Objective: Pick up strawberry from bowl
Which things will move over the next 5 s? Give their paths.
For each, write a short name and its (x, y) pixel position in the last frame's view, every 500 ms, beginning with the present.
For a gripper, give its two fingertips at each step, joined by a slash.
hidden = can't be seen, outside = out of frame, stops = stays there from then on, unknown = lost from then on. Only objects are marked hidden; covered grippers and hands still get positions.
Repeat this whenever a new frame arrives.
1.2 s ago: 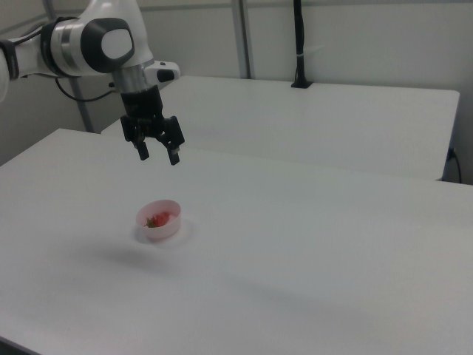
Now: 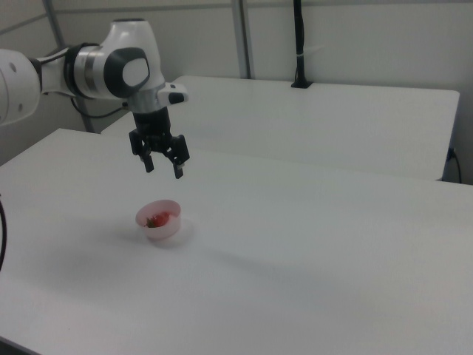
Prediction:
red strawberry: (158, 220) (158, 220) (158, 221) (158, 221) (157, 221) (157, 221) (157, 221) (158, 221) (158, 210) (174, 210) (205, 222)
gripper: (179, 176)/(153, 171) (161, 198)/(137, 194) (163, 220)/(142, 215) (167, 224)/(148, 220) (162, 208)/(143, 202) (164, 204)/(143, 198) (171, 220)/(150, 215) (171, 228)/(154, 224) (168, 225)/(157, 222) (171, 199)/(159, 196) (234, 223)/(221, 220)

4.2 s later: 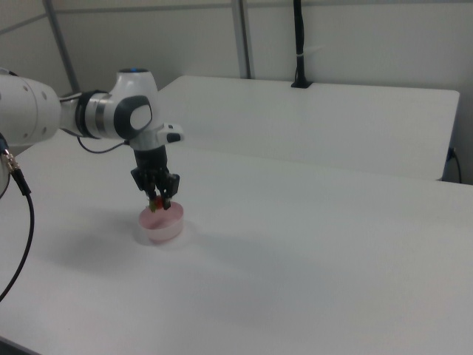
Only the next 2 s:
red strawberry: (157, 203) (189, 216) (221, 228) (233, 233) (232, 233)
gripper: (167, 209)/(156, 206) (200, 208)/(187, 205) (238, 229)/(224, 226) (244, 207)/(215, 200) (195, 155)/(166, 149)

